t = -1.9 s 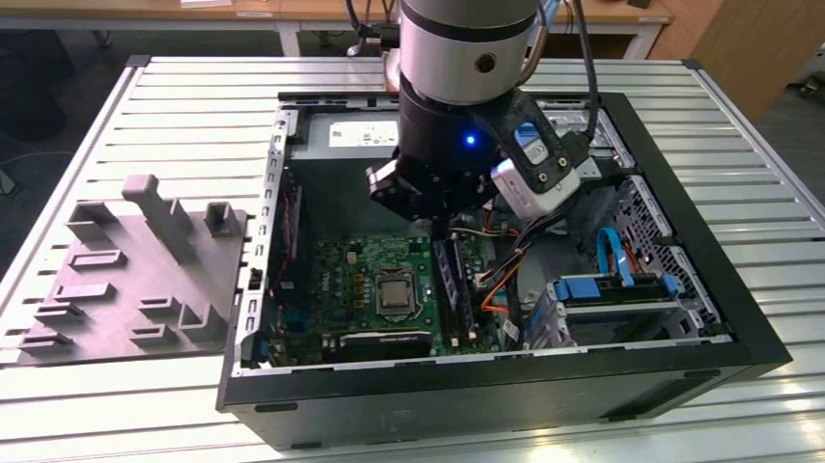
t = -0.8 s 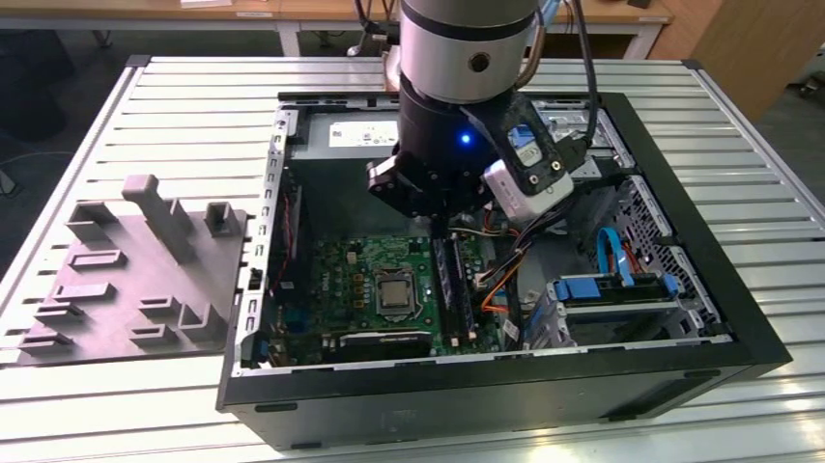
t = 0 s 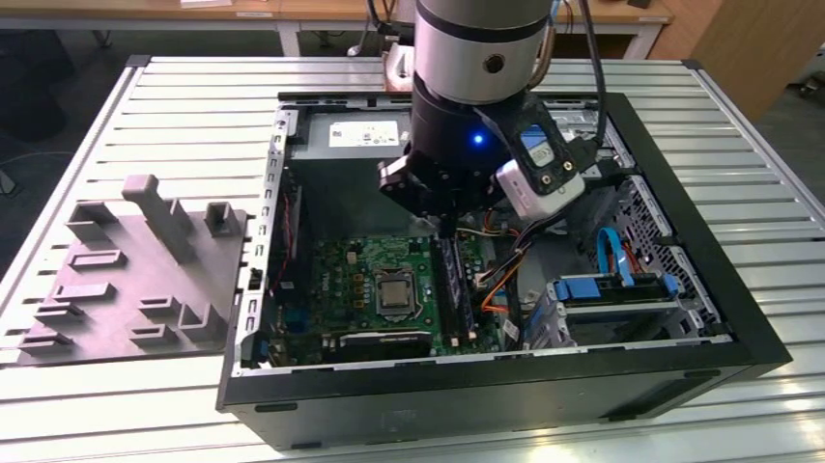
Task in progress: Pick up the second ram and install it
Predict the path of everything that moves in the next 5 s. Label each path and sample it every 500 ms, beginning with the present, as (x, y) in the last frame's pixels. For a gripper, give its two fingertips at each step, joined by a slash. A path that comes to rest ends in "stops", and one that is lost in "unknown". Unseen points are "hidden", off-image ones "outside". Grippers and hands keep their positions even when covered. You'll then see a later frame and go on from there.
gripper: (447, 233)/(445, 233) (447, 230)/(444, 231) (446, 230)/(444, 230) (446, 230)/(444, 230) (446, 232)/(444, 232) (445, 235)/(443, 235) (445, 239)/(443, 240) (446, 241)/(444, 242) (448, 244)/(445, 244) stops

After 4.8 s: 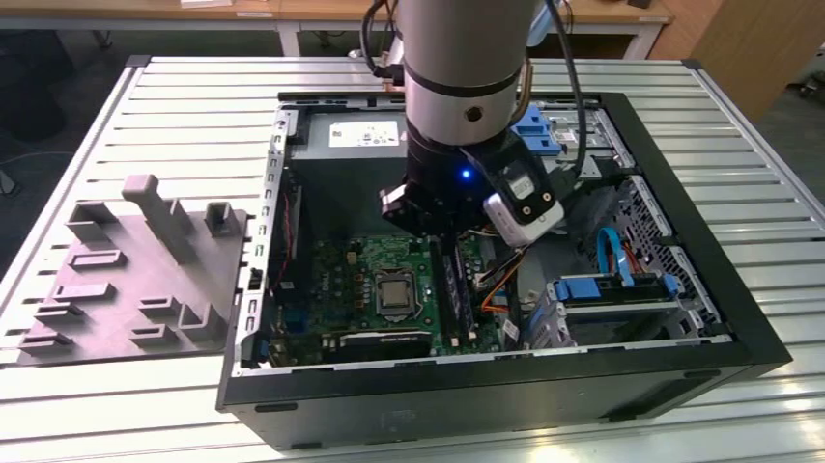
gripper: (447, 249)/(445, 249) (450, 250)/(448, 250) (451, 253)/(449, 253) (450, 256)/(449, 257) (450, 259)/(448, 259) (449, 262)/(447, 262) stops

